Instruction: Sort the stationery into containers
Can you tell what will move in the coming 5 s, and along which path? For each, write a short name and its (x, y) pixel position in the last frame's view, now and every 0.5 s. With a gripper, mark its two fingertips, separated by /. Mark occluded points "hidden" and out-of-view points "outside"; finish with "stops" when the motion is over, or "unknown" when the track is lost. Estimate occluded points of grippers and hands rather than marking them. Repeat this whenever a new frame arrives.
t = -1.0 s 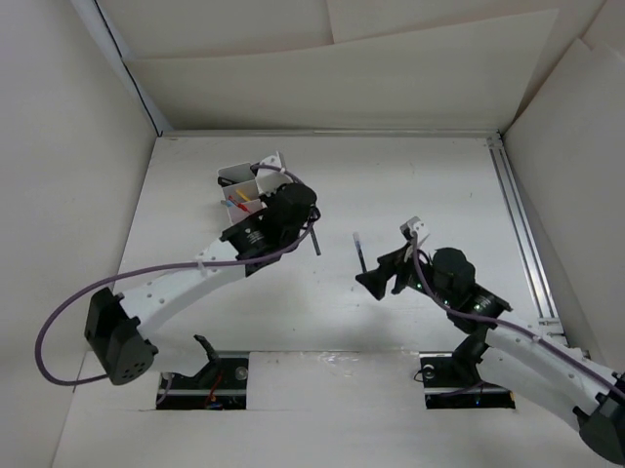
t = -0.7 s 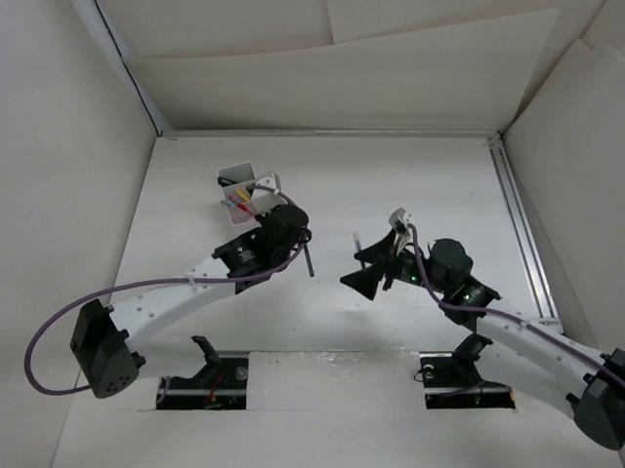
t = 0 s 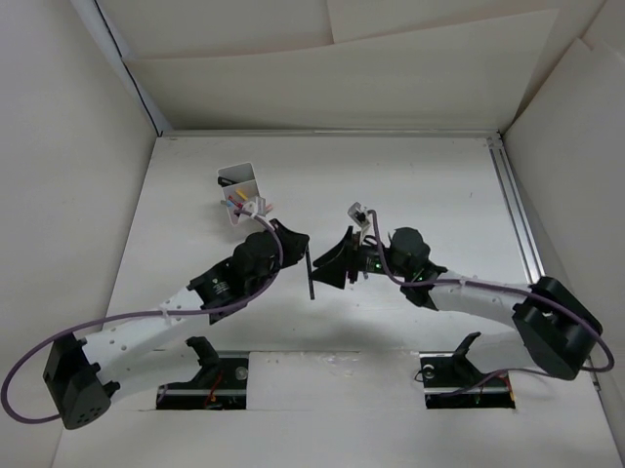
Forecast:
dark grey pen: (310, 272) (310, 269) (309, 267) (307, 265) hidden hidden hidden hidden hidden hidden (238, 220)
left gripper: (306, 250)/(309, 240) (303, 246)/(307, 237) (302, 248)/(306, 239) (300, 251)/(305, 242) (277, 237)/(281, 230) (251, 221)/(256, 217) (244, 214)/(249, 211) (247, 214)/(253, 210) (255, 215)/(262, 208) (275, 216)/(280, 203) (312, 241)/(318, 232)
right gripper: (311, 276)/(313, 262) (305, 276)/(308, 269) (302, 275)/(305, 269) (302, 273)/(307, 263) (318, 276)/(332, 253) (340, 281)/(356, 254) (348, 285)/(364, 259) (352, 279)/(369, 261) (358, 271)/(371, 266) (363, 277)/(369, 273) (363, 274)/(368, 272)

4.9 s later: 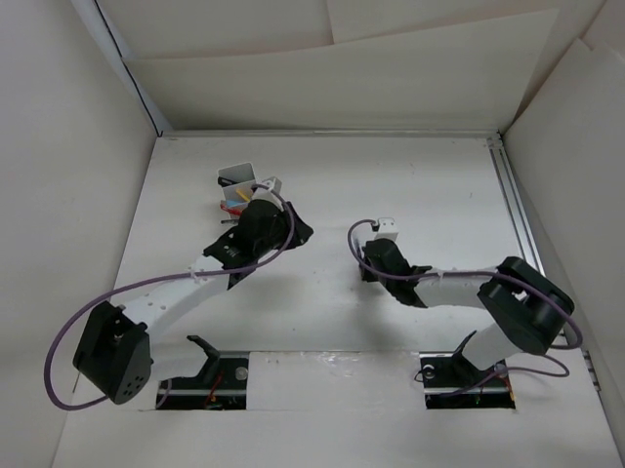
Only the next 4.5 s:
blue pen with clear cap: (360, 255) (358, 252) (350, 249) (344, 253) (332, 252) (292, 218) hidden hidden hidden hidden
left gripper: (308, 239)/(313, 230) (327, 245)/(333, 239) (339, 248)/(344, 243) (337, 245)/(344, 239) (330, 238)/(336, 232) (281, 210)/(284, 199) (252, 208)/(259, 201) (220, 199)/(239, 178) (188, 191)/(219, 154) (166, 185)/(205, 137)
right gripper: (362, 275)/(367, 273) (362, 270)/(366, 266) (355, 264)/(361, 258) (351, 267)/(361, 258) (348, 269)/(362, 258) (350, 265)/(369, 256) (354, 271)/(372, 261) (355, 273)/(376, 262) (356, 275)/(379, 262) (356, 276)/(382, 262)

